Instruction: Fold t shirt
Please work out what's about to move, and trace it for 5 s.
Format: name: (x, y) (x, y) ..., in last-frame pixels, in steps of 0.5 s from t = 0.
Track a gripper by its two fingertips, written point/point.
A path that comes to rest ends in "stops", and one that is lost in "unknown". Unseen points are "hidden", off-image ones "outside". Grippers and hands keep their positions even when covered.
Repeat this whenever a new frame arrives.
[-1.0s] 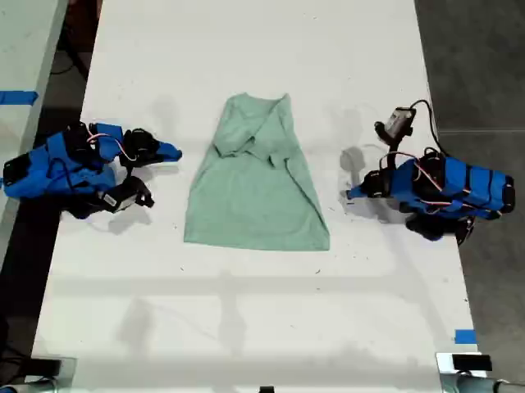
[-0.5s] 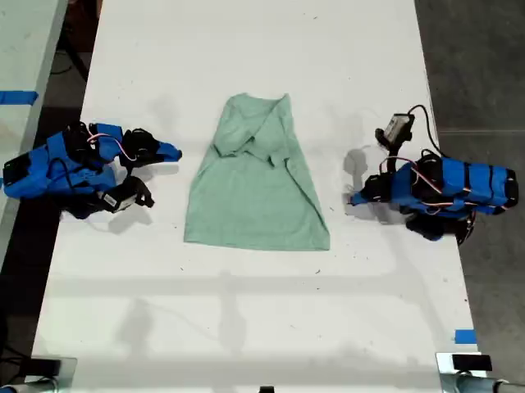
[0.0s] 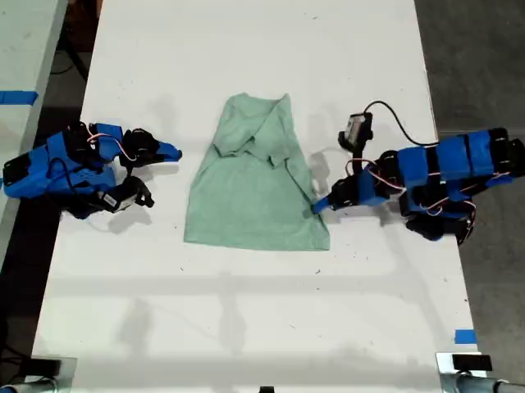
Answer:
robot's left gripper: (181, 159)/(181, 159) (181, 159)/(181, 159) (181, 159)/(181, 159) (181, 159)/(181, 159) (181, 159)/(181, 159) (182, 158)/(184, 156) (182, 185)/(184, 185) (183, 166)/(188, 163) stops
robot's right gripper: (335, 206)/(320, 205) (319, 209)/(316, 209) (316, 192)/(315, 192) (261, 197)/(252, 200) (280, 191)/(269, 193) (339, 201)/(336, 200) (349, 199)/(348, 199) stops

